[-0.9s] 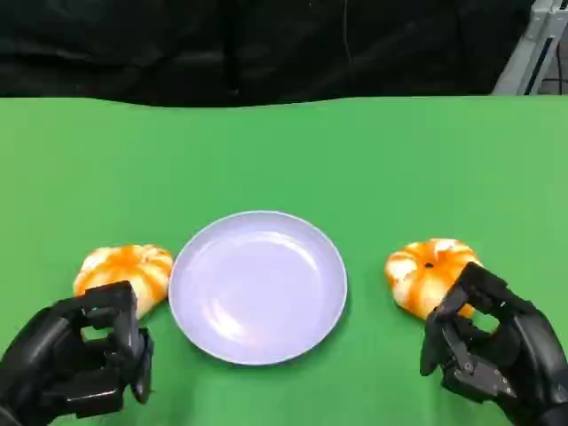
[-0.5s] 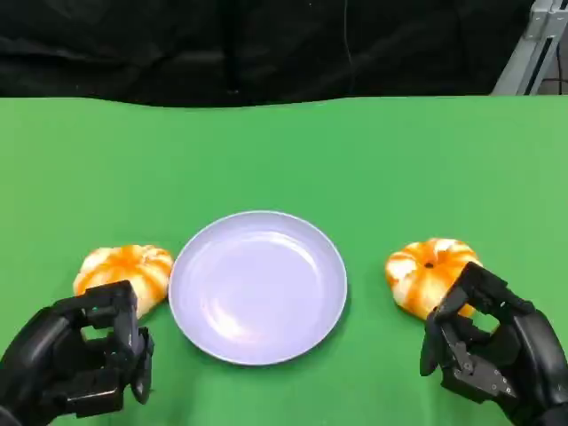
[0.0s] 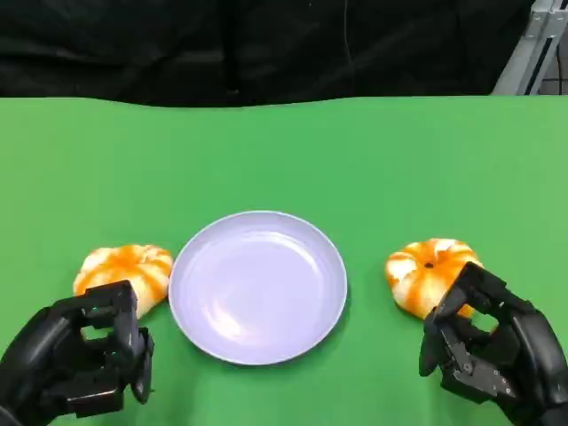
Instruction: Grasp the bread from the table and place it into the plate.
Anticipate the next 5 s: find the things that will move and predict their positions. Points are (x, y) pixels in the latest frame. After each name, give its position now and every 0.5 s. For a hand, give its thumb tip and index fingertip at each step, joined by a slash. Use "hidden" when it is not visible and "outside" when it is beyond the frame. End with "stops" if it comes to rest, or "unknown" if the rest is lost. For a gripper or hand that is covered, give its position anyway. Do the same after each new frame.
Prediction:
orange-striped bread bun: (124, 283) (124, 283) (124, 283) (124, 283) (124, 283) (125, 283) (126, 281) (126, 281) (126, 281) (126, 281) (135, 234)
left robot hand: (141, 399)/(130, 354) (153, 334)/(146, 246) (151, 322)/(138, 228) (150, 329)/(142, 231) (149, 332)/(143, 233) (149, 331)/(145, 237) (138, 326)/(151, 256) (140, 322)/(149, 259) (142, 319)/(147, 263) (144, 315)/(146, 267) (138, 275)/(149, 219)

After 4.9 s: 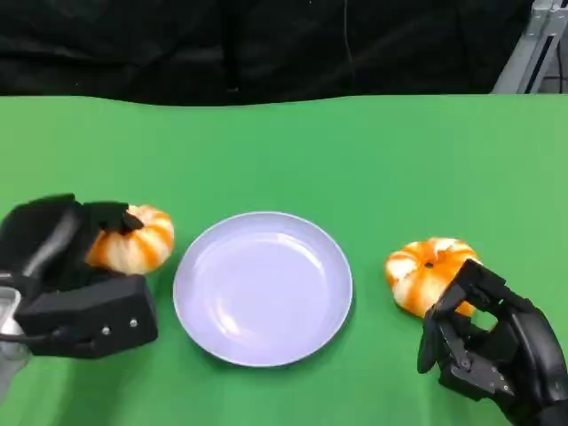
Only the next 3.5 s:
orange-striped bread bun: (128, 241) (162, 210) (211, 255) (249, 293) (262, 308) stops
left robot hand: (133, 281)/(142, 225) (160, 252)/(178, 194) (204, 294)/(227, 241) (233, 327)/(260, 258) (235, 332)/(257, 235) (201, 334)/(206, 259) (145, 371)/(135, 326) (130, 393)/(118, 353)

